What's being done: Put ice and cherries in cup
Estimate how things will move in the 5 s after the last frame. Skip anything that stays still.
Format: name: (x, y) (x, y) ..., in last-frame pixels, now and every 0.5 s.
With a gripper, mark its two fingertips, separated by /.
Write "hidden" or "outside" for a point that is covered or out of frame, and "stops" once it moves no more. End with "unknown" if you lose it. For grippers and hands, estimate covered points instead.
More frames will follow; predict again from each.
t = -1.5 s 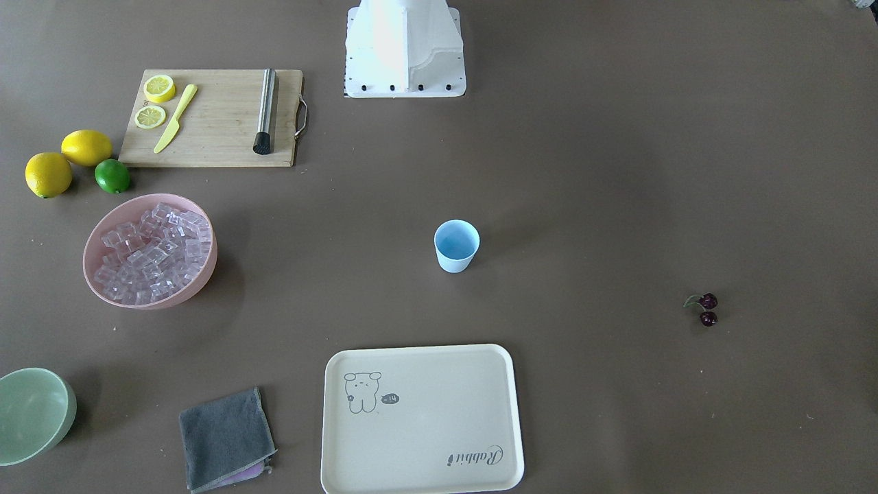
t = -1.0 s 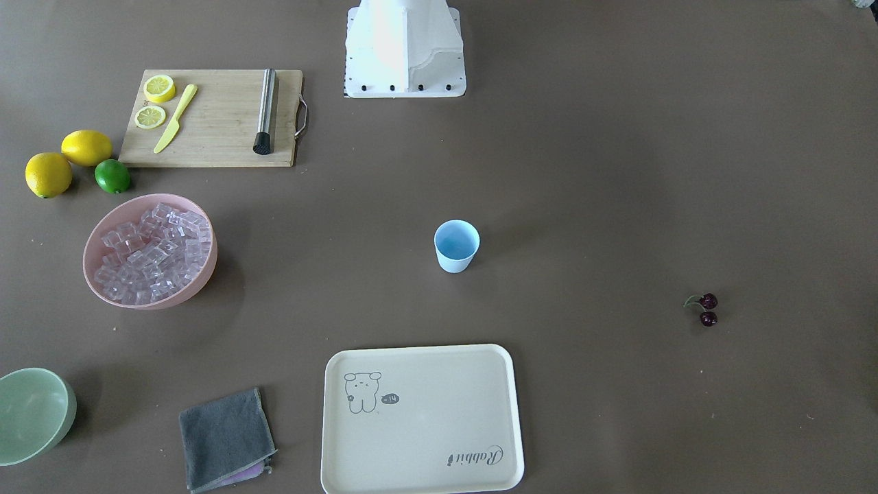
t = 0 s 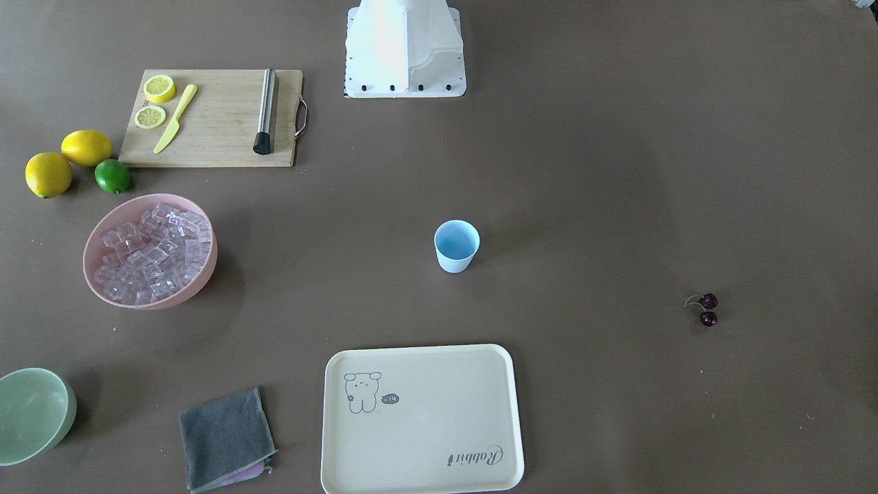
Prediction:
clear ice cube: (155, 255) (155, 255) (155, 255) (155, 255) hidden hidden hidden hidden (137, 267) (117, 274) (117, 271)
robot's right gripper: outside outside outside (56, 281)/outside (130, 284)/(70, 277) (159, 276)/(103, 267) (168, 270)/(114, 260) (168, 269)/(125, 262) (155, 270)/(137, 266) (136, 276)/(118, 273) (123, 269)/(104, 267)

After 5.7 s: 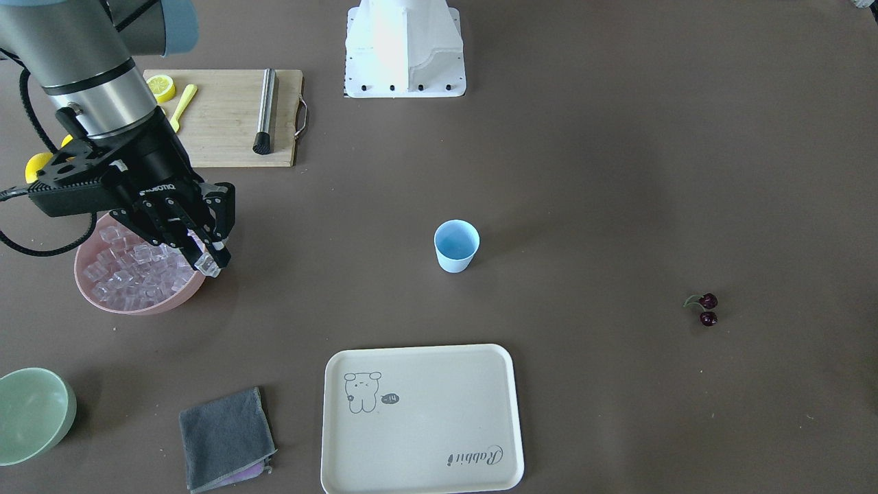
clear ice cube: (207, 266) (297, 261) (353, 256) (405, 251) (449, 247) hidden hidden hidden hidden hidden hidden
robot's right gripper: (223, 264)/(201, 266) (312, 260)/(291, 262) (388, 263)/(369, 266) (433, 245)/(415, 249) (460, 246)/(443, 250) (466, 237)/(449, 242) (474, 227)/(434, 241) (408, 240)/(353, 258) (268, 270)/(212, 283) (155, 270)/(98, 275) (138, 257)/(79, 254)

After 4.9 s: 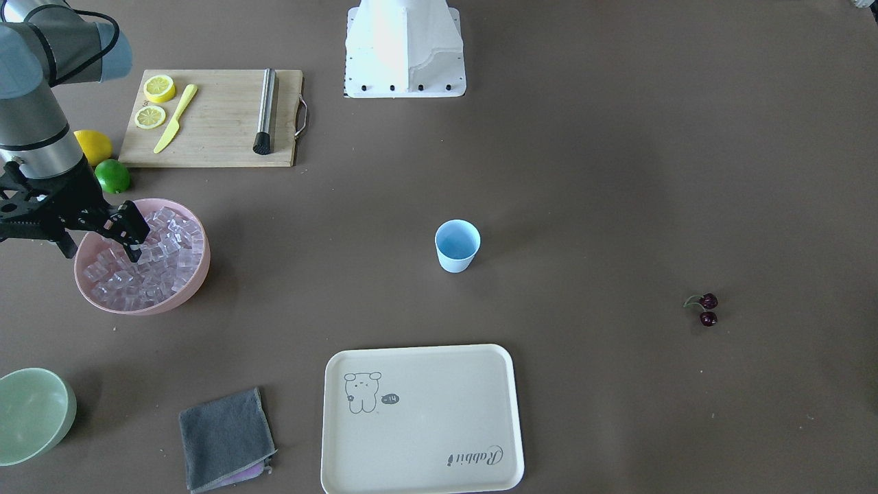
clear ice cube: (141, 254) (141, 254) (141, 254) (140, 256) (139, 257) (158, 258) (188, 258) (219, 258) (280, 256) (361, 254) (395, 248)
robot's right gripper: (135, 258)/(76, 255) (148, 255)/(96, 251) (155, 252)/(118, 250) (158, 252)/(121, 250) (159, 252)/(125, 250) (152, 254)/(138, 253) (148, 252)/(132, 250) (212, 252)/(196, 253) (296, 240)/(280, 242) (372, 245)/(357, 248) (416, 238)/(403, 242)

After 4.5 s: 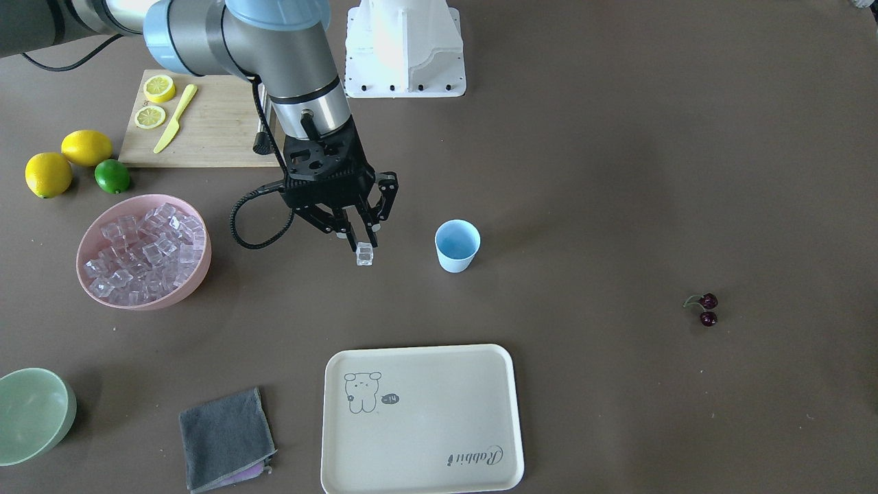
clear ice cube: (364, 254) (396, 248) (428, 243) (452, 241) (456, 248) stops
robot's right gripper: (373, 245)/(358, 248) (417, 238)/(404, 242) (448, 228)/(436, 233) (458, 230)/(446, 235) (468, 224)/(443, 234) (431, 227)/(379, 251) (281, 258)/(225, 279) (150, 269)/(91, 281) (114, 269)/(56, 270) (130, 265)/(75, 259) (166, 247)/(111, 236)

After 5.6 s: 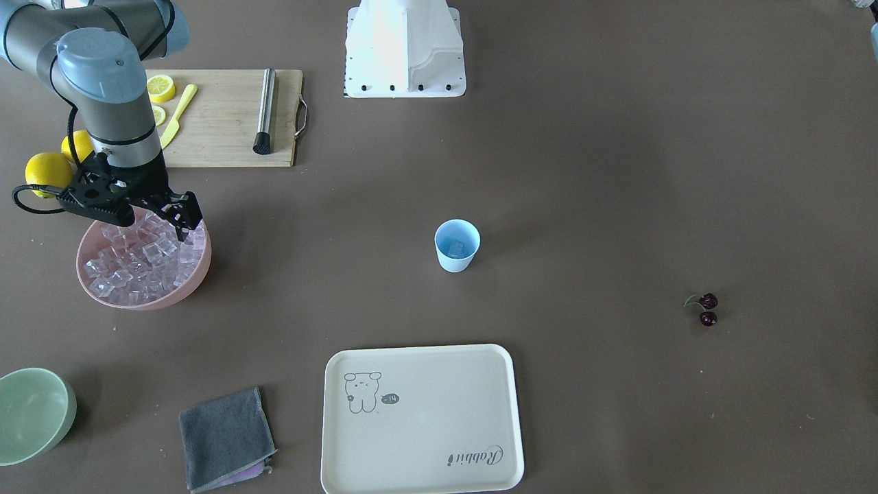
robot's right gripper: (182, 237)/(128, 222) (172, 246)/(128, 231) (166, 252)/(125, 236) (169, 251)/(132, 237) (181, 252)/(145, 240) (170, 254)/(148, 246) (147, 255)/(147, 255) (137, 258)/(137, 258) (157, 256)/(135, 248) (178, 252)/(129, 235) (180, 245)/(144, 234)

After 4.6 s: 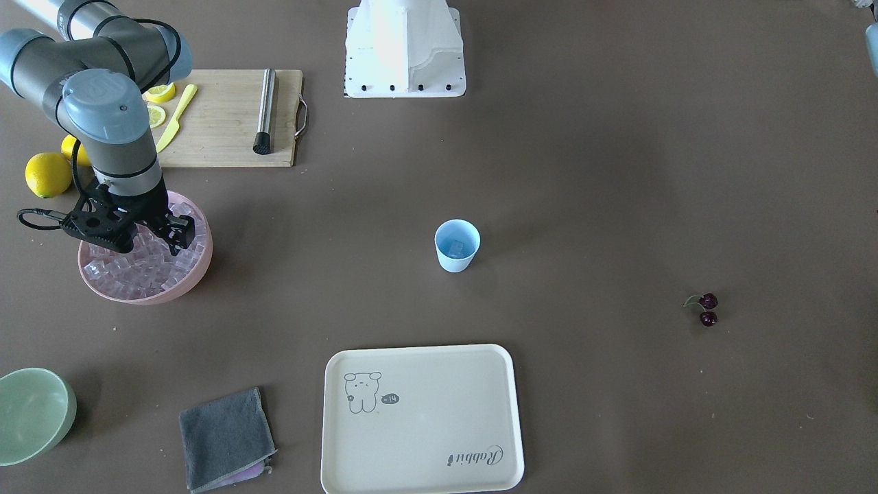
clear ice cube: (155, 246) (155, 244) (155, 243) (155, 242) (156, 241) (155, 241) (143, 246) (131, 251) (125, 255) (216, 255) (307, 254)
robot's left gripper: outside outside outside outside outside outside outside outside outside outside/(873, 222) outside/(852, 222)
robot's right gripper: (178, 251)/(133, 235) (182, 243)/(146, 231) (180, 242)/(146, 231) (179, 243)/(144, 232) (176, 243)/(147, 233) (178, 243)/(148, 233) (177, 244)/(151, 235) (169, 244)/(154, 239) (137, 258)/(121, 254) (206, 262)/(187, 260) (318, 243)/(300, 247)

